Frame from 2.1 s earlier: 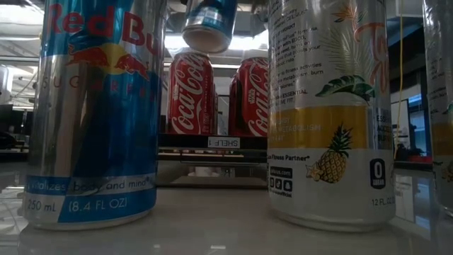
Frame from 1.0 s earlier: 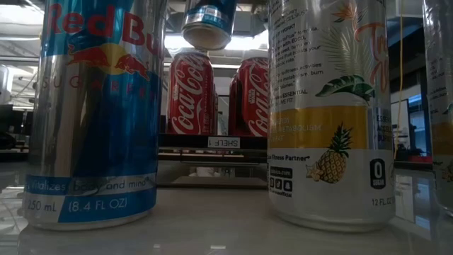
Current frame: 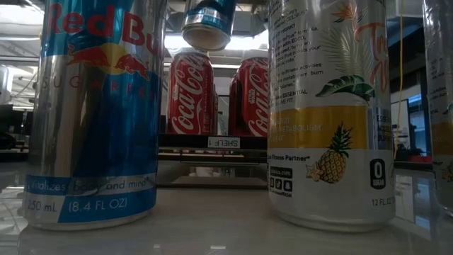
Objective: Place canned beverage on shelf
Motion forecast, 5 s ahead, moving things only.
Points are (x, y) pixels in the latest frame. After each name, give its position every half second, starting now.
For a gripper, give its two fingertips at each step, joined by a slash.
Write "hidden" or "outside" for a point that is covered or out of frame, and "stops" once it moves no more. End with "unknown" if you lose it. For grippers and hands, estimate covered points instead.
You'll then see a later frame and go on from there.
blue and silver Red Bull can: (212, 1) (214, 4) (234, 8) (228, 66) stops

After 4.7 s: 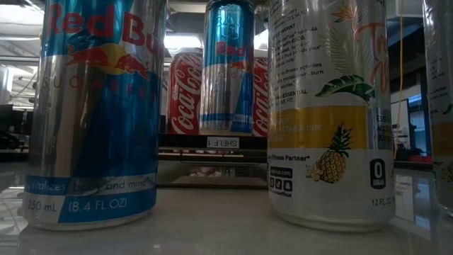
blue and silver Red Bull can: (228, 66) (228, 66) (228, 66) (228, 66) (228, 66) (209, 66) (188, 67) (183, 67) stops
right gripper: (180, 8)/(256, 4) (180, 8)/(256, 4) (180, 8)/(256, 4) (188, 7)/(255, 5) (202, 7)/(252, 7) (210, 9)/(235, 29) (213, 10)/(216, 51) (215, 13)/(214, 50) (222, 15)/(219, 53) (223, 7)/(215, 42) (200, 6)/(213, 43)

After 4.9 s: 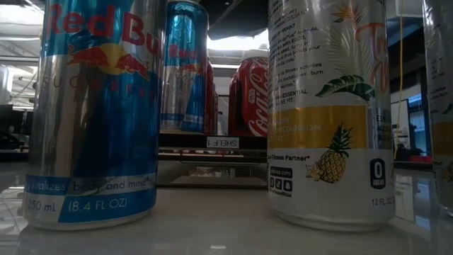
blue and silver Red Bull can: (183, 67) (185, 73) (191, 75) (196, 77) (198, 78) stops
right gripper: (208, 3)/(214, 42) (168, 20)/(208, 47) (170, 34)/(211, 48) (174, 43)/(214, 48) (181, 35)/(216, 40) (190, 19)/(216, 26) outside outside outside outside outside

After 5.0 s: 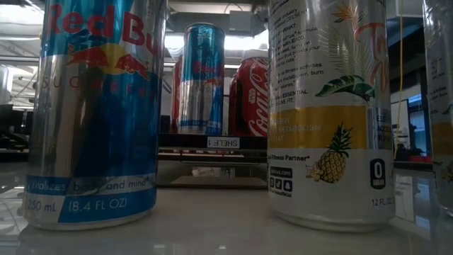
blue and silver Red Bull can: (97, 99) (97, 99) (97, 99) (98, 99) (65, 39) (48, 7) hidden (144, 12) (147, 35) (152, 45) (154, 54)
left gripper: outside outside outside (122, 23)/(44, 52) outside outside outside outside (151, 7)/(120, 57) (159, 19)/(127, 69) (161, 27)/(131, 74)

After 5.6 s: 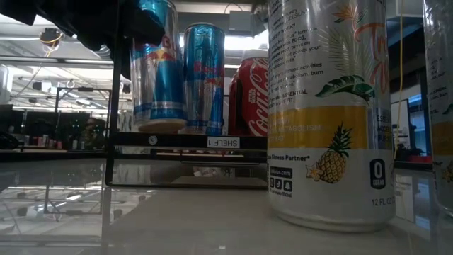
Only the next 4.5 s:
left gripper: (164, 37)/(134, 81) (164, 36)/(131, 78) (164, 35)/(130, 78) (165, 33)/(131, 78) (157, 24)/(128, 71) (147, 15)/(120, 62) (138, 12)/(107, 49) (124, 23)/(93, 47) (99, 83)/(83, 85) (113, 98)/(108, 112)

